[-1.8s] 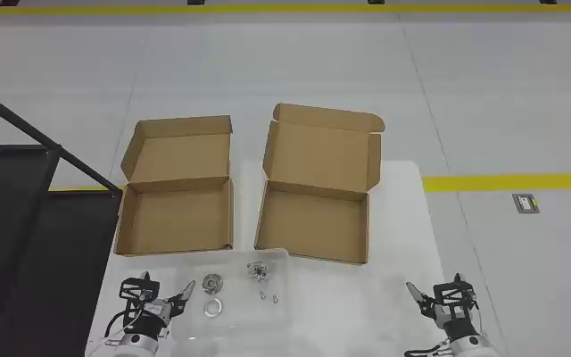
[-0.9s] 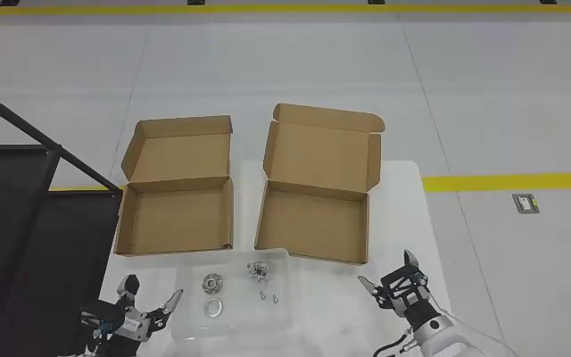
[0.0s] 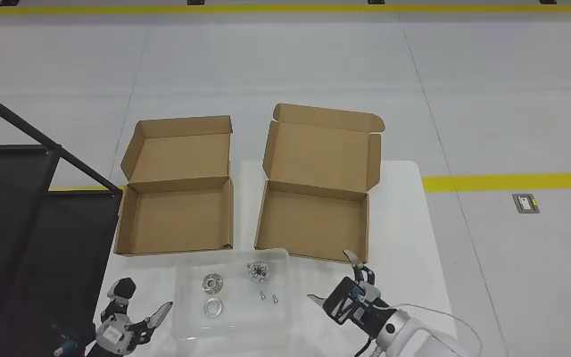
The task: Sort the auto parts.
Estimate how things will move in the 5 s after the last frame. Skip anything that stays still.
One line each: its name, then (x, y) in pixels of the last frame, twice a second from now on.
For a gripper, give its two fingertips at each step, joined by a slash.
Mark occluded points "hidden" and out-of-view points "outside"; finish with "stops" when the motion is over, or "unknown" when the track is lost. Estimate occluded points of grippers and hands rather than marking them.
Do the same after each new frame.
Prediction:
silver cylindrical hub with holes: (258, 270) (258, 270) (258, 270) (258, 270) (258, 270) (258, 270) (257, 270) (238, 278) (232, 287) (251, 257) (270, 227)
robot's left gripper: (125, 280)/(174, 309) (125, 282)/(172, 315) (123, 282)/(164, 321) (137, 293)/(172, 347) (132, 289)/(168, 340) stops
robot's right gripper: (307, 301)/(348, 249) (298, 308)/(333, 252) (261, 335)/(276, 269) (253, 319)/(266, 258) (249, 318)/(259, 260) (251, 307)/(263, 254) (252, 299)/(262, 256) (236, 288)/(240, 266) (228, 300)/(233, 273) (242, 252)/(255, 230) (267, 214)/(281, 198)

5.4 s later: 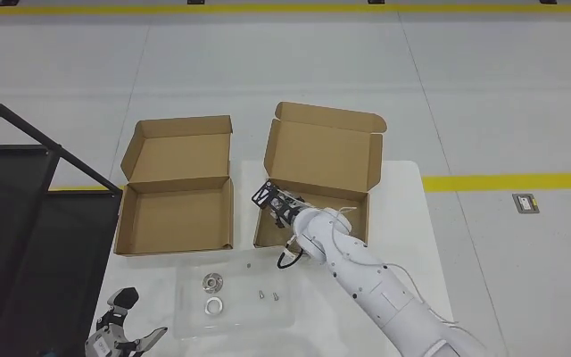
robot's right gripper: (273, 213)/(286, 199) (283, 214)/(297, 201) (264, 218)/(298, 186) (252, 279)/(279, 225) (246, 310)/(264, 249) (247, 315)/(250, 260) (257, 309)/(256, 281) (260, 306)/(260, 282) (261, 306)/(261, 284) (254, 290)/(254, 289) (230, 270)/(230, 268)

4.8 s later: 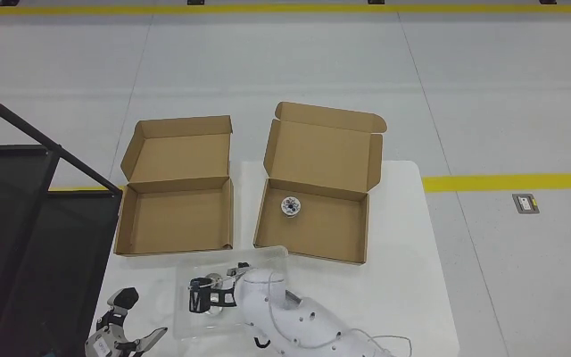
small silver screw: hidden (277, 245) (288, 234) hidden hidden hidden (318, 229) stops
robot's right gripper: (237, 279)/(237, 277) (275, 246)/(276, 244) (289, 236)/(290, 234) (313, 228)/(314, 227) (314, 232)/(323, 224) (308, 221)/(323, 209) (267, 271)/(274, 242) (263, 296)/(271, 239) (265, 313)/(253, 264) (270, 308)/(260, 282) (274, 305)/(264, 282)

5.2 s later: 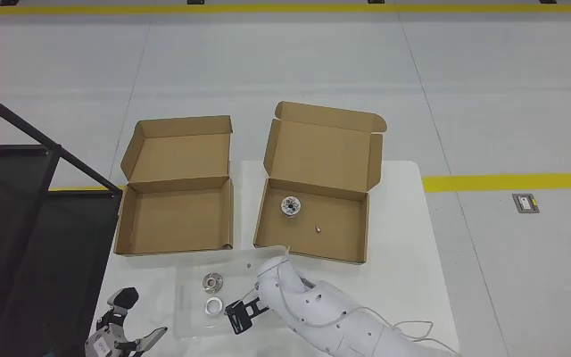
robot's right gripper: (274, 305)/(264, 283) (271, 304)/(262, 282) (276, 308)/(267, 286) (277, 309)/(268, 288) (272, 307)/(263, 287) (268, 307)/(260, 288) (270, 309)/(261, 291) (263, 297)/(263, 296) (253, 288)/(252, 287) (257, 270)/(257, 269) (313, 238)/(313, 238)

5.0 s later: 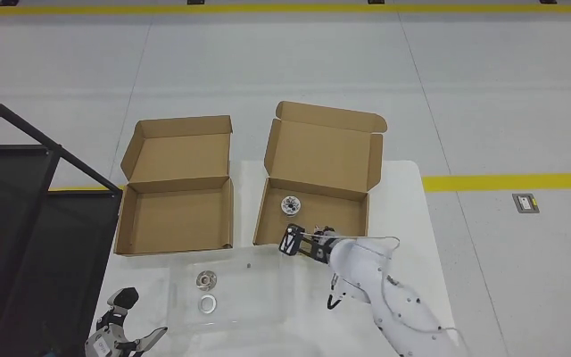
small silver screw: (318, 229) hidden hidden hidden (319, 228) (311, 228) (307, 223) stops
robot's left gripper: (130, 288)/(167, 337) (130, 288)/(167, 337) (130, 288)/(167, 337) (130, 288)/(167, 337) (135, 287)/(174, 336) (175, 280)/(206, 341) (177, 281)/(207, 343) (183, 285)/(213, 338) (193, 272)/(217, 310) (203, 268)/(224, 296) (198, 269)/(218, 293)
robot's right gripper: (313, 238)/(313, 238) (316, 238)/(323, 223) (306, 223)/(307, 223) (284, 260)/(284, 259) (281, 285)/(281, 243) (303, 338)/(292, 281) stops

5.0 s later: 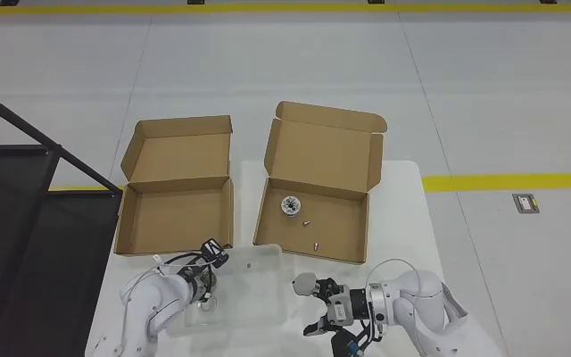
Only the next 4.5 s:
round metal flange: (206, 280) (206, 280) (199, 276) (183, 267) (169, 256) (168, 243) (166, 230) (165, 220) (167, 222) (169, 223)
robot's left gripper: (198, 269)/(218, 293) (202, 271)/(216, 288) (212, 276)/(216, 281) (219, 285)/(222, 292) (167, 255)/(173, 261) (147, 227)/(154, 231) (154, 211)/(160, 213) (161, 215)/(173, 218) (149, 198)/(186, 215) (190, 253)/(212, 312)

